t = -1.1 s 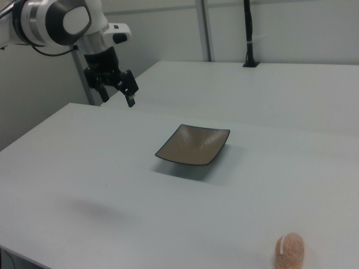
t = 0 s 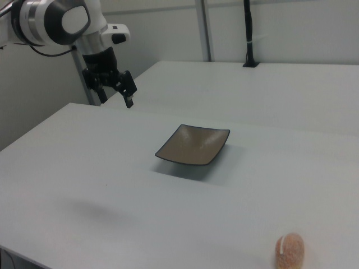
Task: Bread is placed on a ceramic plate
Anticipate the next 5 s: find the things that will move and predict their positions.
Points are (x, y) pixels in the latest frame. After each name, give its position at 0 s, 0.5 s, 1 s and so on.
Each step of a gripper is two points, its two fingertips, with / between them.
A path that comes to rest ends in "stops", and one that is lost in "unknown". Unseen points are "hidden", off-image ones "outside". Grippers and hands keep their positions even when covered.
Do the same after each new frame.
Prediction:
bread roll: (289, 252) (289, 252) (289, 252) (289, 252) (289, 252) (289, 252) (289, 252) (289, 252) (289, 252) (287, 251) (270, 226)
gripper: (130, 106)/(106, 102) (132, 111)/(104, 110) (161, 120)/(131, 118) (213, 136)/(178, 131) (262, 175)/(225, 170) (284, 208)/(246, 201) (297, 233)/(260, 225) (302, 244)/(265, 237) (307, 258)/(270, 253) (299, 262)/(279, 259) (282, 242)/(274, 241)

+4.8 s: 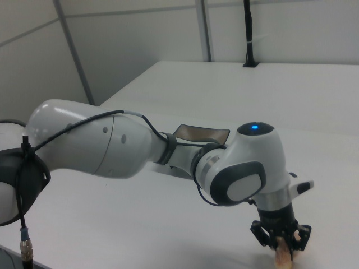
bread roll: (286, 251) (253, 201) (217, 166) (180, 137) (174, 132) (189, 144) (191, 146) stops
gripper: (294, 259)/(283, 257) (262, 210)/(254, 209) (202, 155)/(193, 154) (169, 138)/(160, 137) (181, 132)/(173, 131) (195, 146)/(187, 145) (200, 151)/(188, 150) (204, 146)/(182, 145) (198, 119)/(175, 118) (161, 98)/(140, 89) (124, 103)/(105, 94)

